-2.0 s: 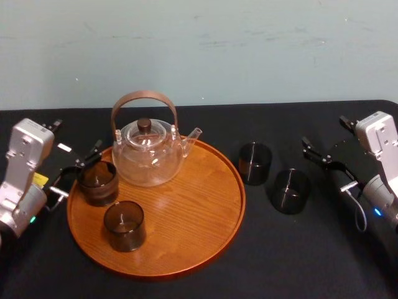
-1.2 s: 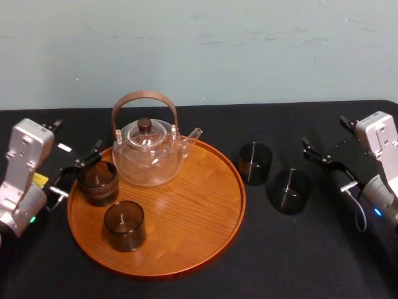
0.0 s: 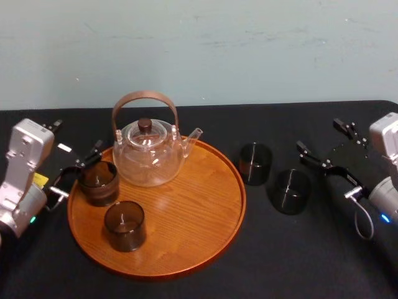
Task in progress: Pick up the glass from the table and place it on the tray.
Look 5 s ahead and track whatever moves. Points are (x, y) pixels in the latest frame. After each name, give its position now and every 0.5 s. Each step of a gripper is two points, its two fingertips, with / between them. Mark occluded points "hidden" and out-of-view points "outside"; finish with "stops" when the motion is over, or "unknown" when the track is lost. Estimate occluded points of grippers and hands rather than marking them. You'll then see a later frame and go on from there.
smoky glass cup: (291, 191) (291, 191) (291, 191) (291, 191) (291, 191) (291, 191) (291, 191) (291, 191) (291, 190) (290, 189) (280, 181)
robot's right gripper: (300, 141)/(335, 121) (294, 164)/(328, 143) (292, 184)/(325, 164) (294, 190)/(327, 171) (291, 194)/(322, 176) (286, 191)/(316, 174) (279, 189)/(308, 173) (273, 188)/(301, 172) (275, 187)/(300, 172) (275, 187)/(300, 172) (274, 177)/(299, 161)

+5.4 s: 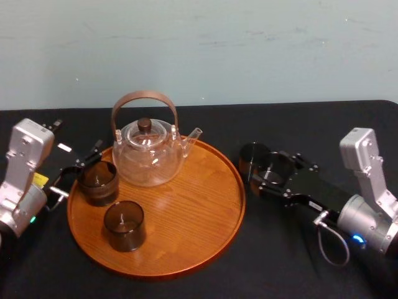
smoky glass cup: (272, 176) (236, 185) (210, 194) (195, 204) (183, 215) (183, 218) (183, 221) (179, 226) stops
robot's right gripper: (254, 174)/(279, 155) (214, 186)/(237, 162) (190, 196)/(212, 171) (172, 207)/(192, 181) (165, 218)/(184, 192) (165, 222)/(184, 197) (165, 223)/(184, 197) (164, 224)/(185, 196) (171, 208)/(193, 179) (194, 183)/(219, 152) (247, 176)/(276, 154)

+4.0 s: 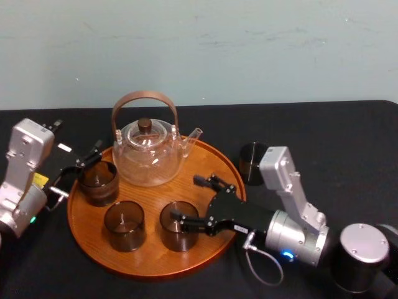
robot's right gripper: (171, 208)/(193, 179) (194, 183)/(219, 152) (247, 176)/(276, 154) (276, 170)/(306, 154) (274, 168)/(303, 154) (260, 168)/(288, 152) (255, 166)/(282, 151) (249, 162)/(275, 146) (246, 160)/(271, 144) stops

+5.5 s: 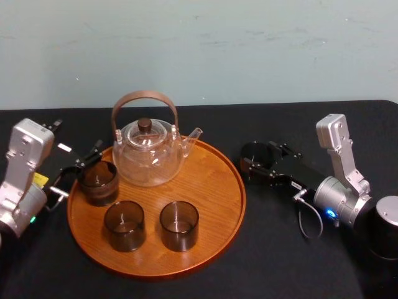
smoky glass cup: (256, 163) (252, 159) (248, 156) (244, 152) (235, 154) (226, 157) (223, 161) (220, 166) (214, 170) (210, 175) (210, 176)
robot's right gripper: (246, 158)/(268, 145) (247, 157)/(270, 143) (244, 149)/(268, 133) (234, 149)/(257, 132) (227, 150)/(250, 130) (217, 153)/(240, 132) (210, 163)/(232, 142) (212, 164)/(234, 144) (203, 171)/(224, 149) (200, 175)/(220, 153) (200, 177)/(220, 154)

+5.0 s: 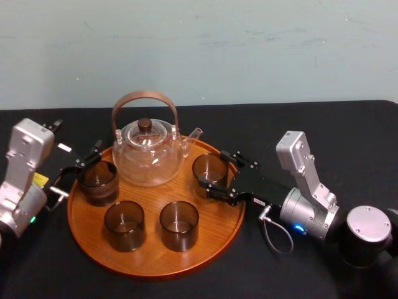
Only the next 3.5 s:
robot's right gripper: (200, 177)/(220, 154) (200, 178)/(221, 156) (200, 179)/(222, 156) (200, 178)/(223, 154) (208, 165)/(232, 139) (239, 149)/(267, 125) (282, 152)/(315, 133) (290, 158)/(324, 141)

